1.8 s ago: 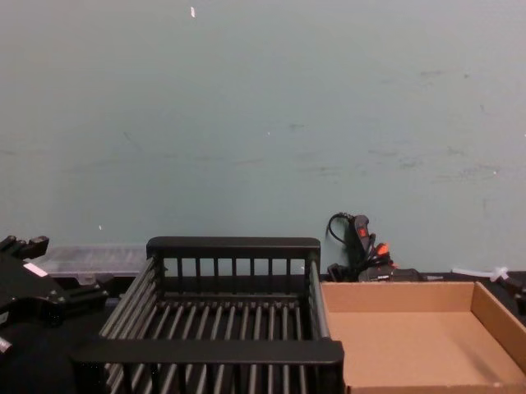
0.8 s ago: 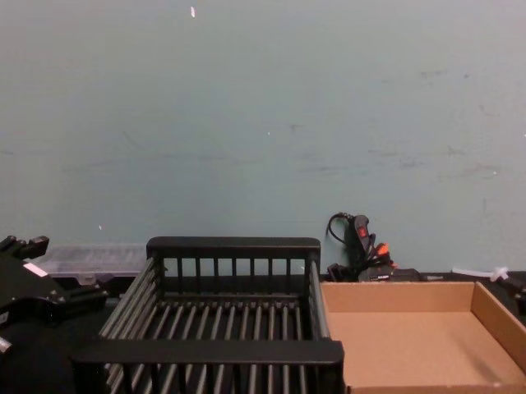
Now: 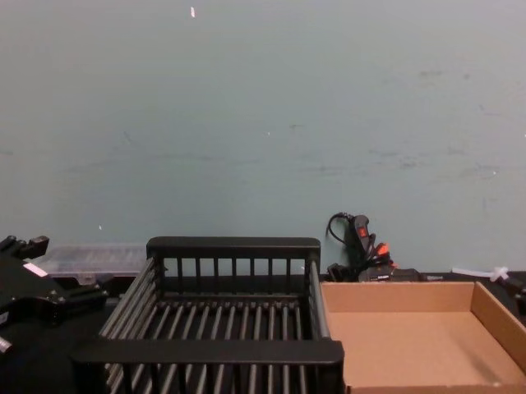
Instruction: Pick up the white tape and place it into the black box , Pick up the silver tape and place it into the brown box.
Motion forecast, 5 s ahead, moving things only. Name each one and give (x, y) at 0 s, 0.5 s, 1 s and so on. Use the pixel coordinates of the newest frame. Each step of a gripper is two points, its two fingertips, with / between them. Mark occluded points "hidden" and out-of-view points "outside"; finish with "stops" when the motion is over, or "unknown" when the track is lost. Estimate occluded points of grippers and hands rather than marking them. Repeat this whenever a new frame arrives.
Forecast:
robot's right gripper: (510, 276)/outside (508, 276)/outside (500, 284)/outside (499, 312)/outside (508, 391)/outside outside outside outside outside outside outside

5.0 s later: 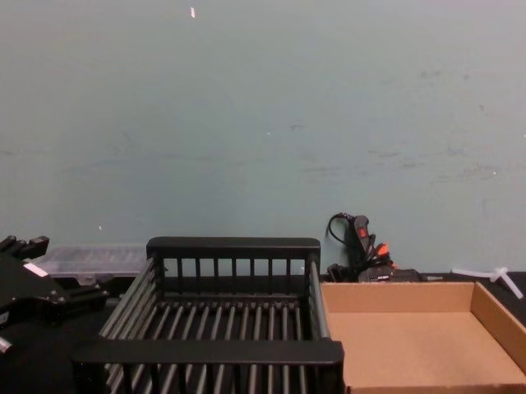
silver tape roll: hidden hidden hidden hidden (492, 361) (485, 311) (466, 292) (444, 301) (432, 310) (431, 319) (432, 329)
robot's right gripper: outside outside outside outside (504, 331)/(515, 327) (495, 286)/(506, 282) (477, 266)/(487, 263) (452, 276)/(462, 273) (441, 290)/(450, 287) (436, 292)/(455, 285) (422, 296)/(467, 281)

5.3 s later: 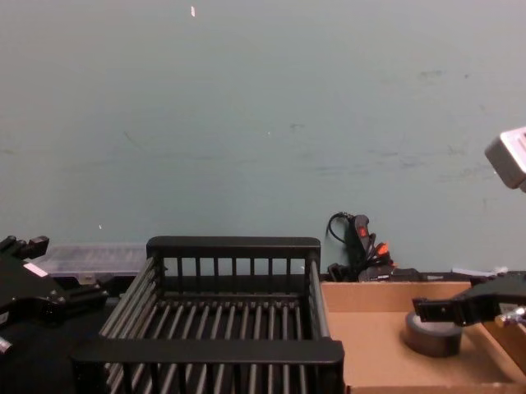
robot's right gripper: (419, 298)/(472, 280) (419, 297)/(473, 280) (428, 300)/(483, 283) (419, 339)/(474, 312) (393, 392)/(447, 353) outside outside outside outside stops

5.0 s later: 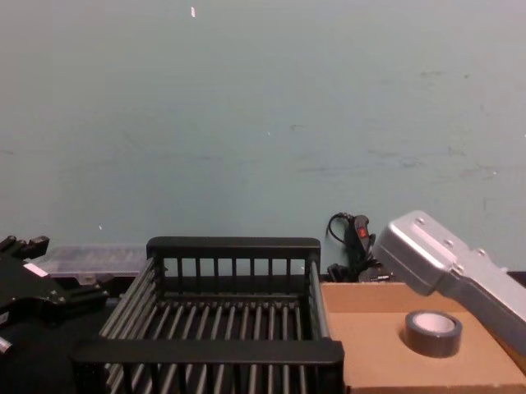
white tape roll: hidden hidden hidden hidden (325, 392) (323, 389) (319, 314) (294, 269) (260, 249) (236, 260) (230, 273)
robot's right gripper: outside outside outside outside outside (349, 351)/(356, 345) (341, 275)/(347, 271) (319, 236)/(325, 233) (284, 217)/(290, 215) (260, 236)/(266, 233) (254, 248)/(260, 246)

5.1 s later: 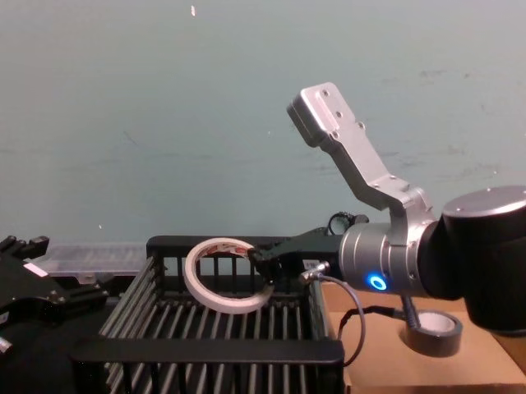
white tape roll: (229, 276) (232, 327) stops
robot's right gripper: (254, 248)/(260, 246) (244, 251)/(266, 241) (232, 256)/(277, 236) (230, 258)/(281, 235) (240, 242)/(292, 221) (284, 213)/(339, 194) (376, 213)/(435, 194) (440, 246)/(503, 225) (451, 285)/(514, 264) (449, 292)/(512, 271) (449, 291)/(511, 269)

